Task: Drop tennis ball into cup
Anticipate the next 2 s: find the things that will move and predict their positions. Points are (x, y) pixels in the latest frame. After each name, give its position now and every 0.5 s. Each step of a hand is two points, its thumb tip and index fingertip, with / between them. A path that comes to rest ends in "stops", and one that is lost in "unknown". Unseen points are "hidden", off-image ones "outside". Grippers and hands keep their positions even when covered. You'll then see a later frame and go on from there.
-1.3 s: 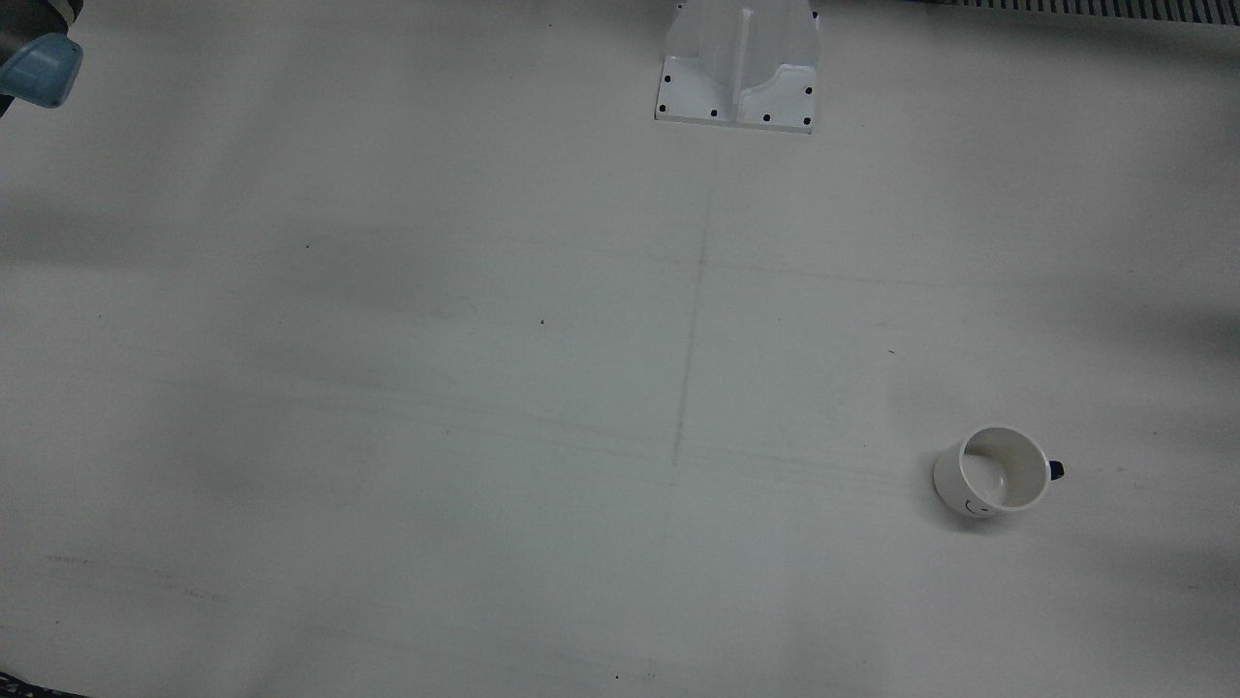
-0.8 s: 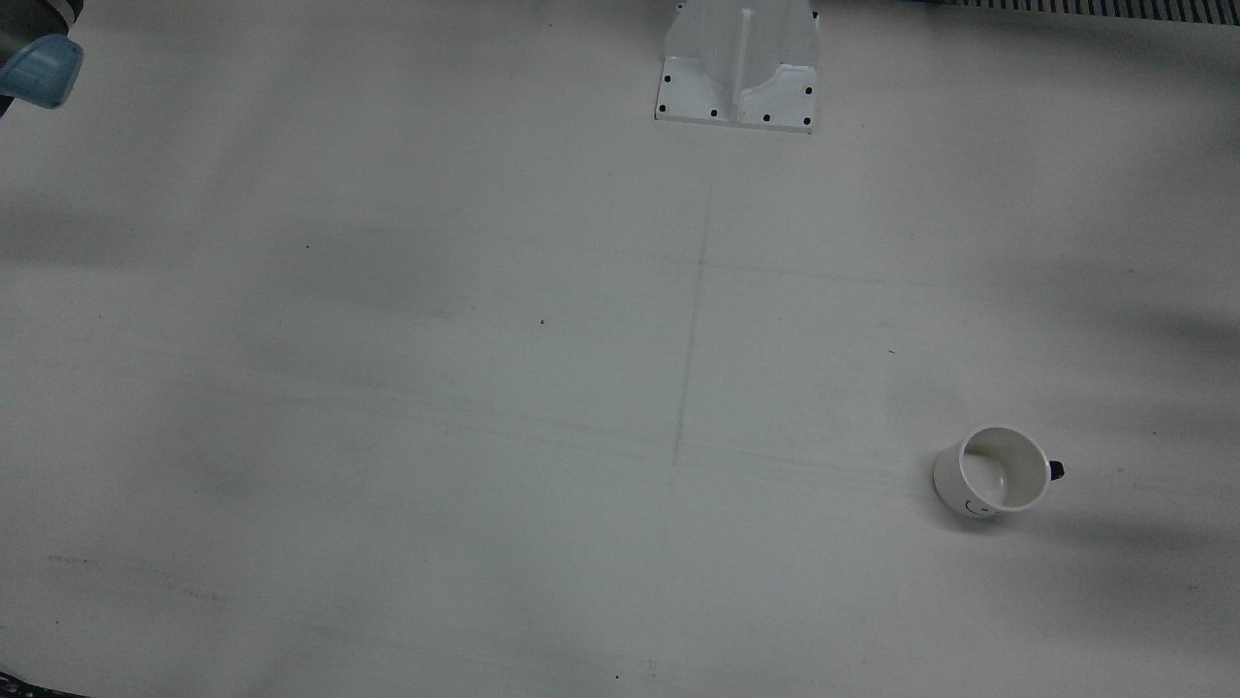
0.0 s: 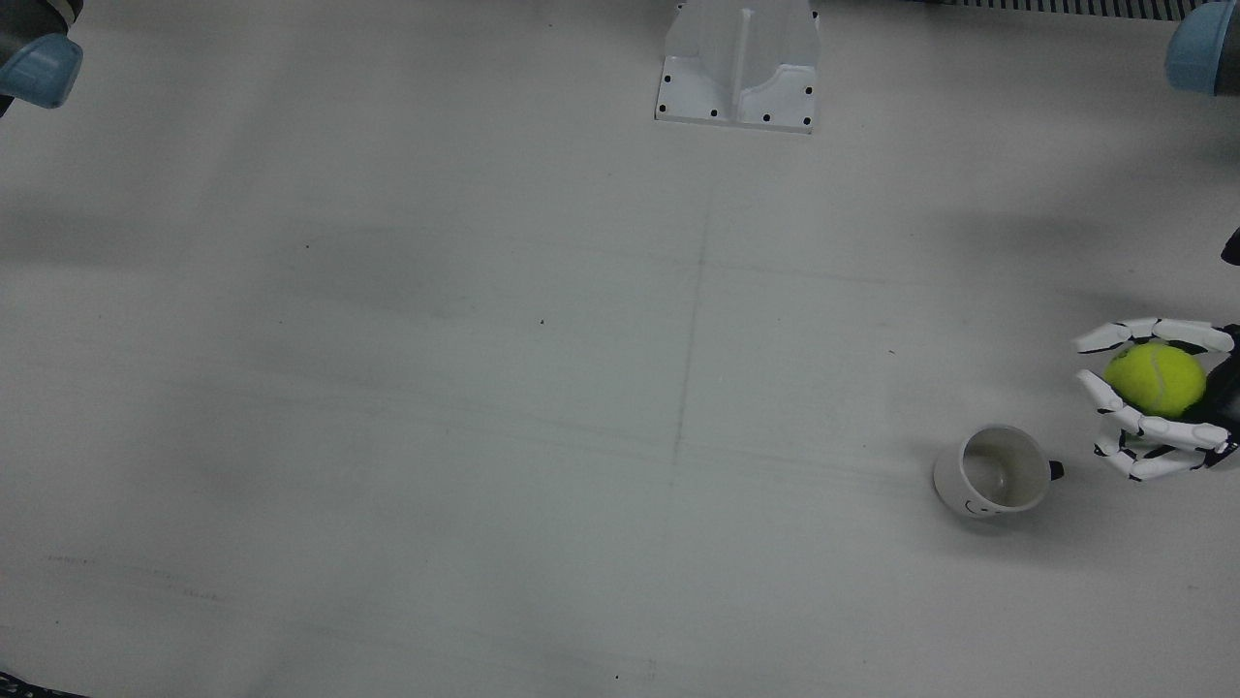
yellow-green tennis ball: (1155, 382) (1116, 397) (1115, 417) (1114, 436) (1044, 444)
five-fingered robot hand: (1079, 347)/(1081, 374) (1045, 362)/(1049, 394) (1051, 384)/(1063, 468) (1057, 405)/(1076, 542) (1061, 406)/(1081, 555)

